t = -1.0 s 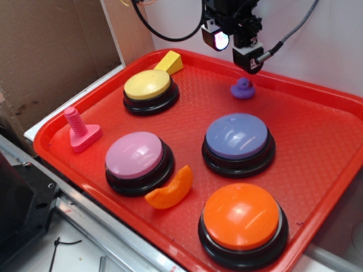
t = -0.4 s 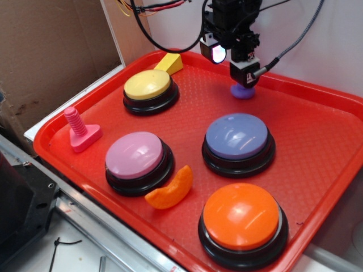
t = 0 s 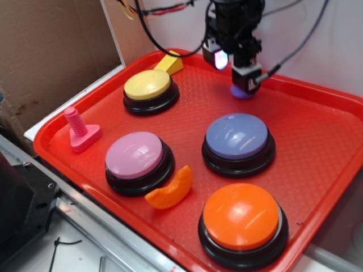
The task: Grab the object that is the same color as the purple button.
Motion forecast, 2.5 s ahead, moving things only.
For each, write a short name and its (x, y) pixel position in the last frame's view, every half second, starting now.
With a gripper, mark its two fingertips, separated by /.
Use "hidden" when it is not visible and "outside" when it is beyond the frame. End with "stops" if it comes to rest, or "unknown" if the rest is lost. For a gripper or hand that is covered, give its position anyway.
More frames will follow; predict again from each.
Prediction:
purple rubber duck: (243, 89) (242, 89) (240, 90) (200, 46) hidden hidden
robot's right gripper: (222, 74)/(247, 91) (236, 95)/(252, 107) (222, 97)/(239, 107) (180, 43)/(205, 46) outside outside

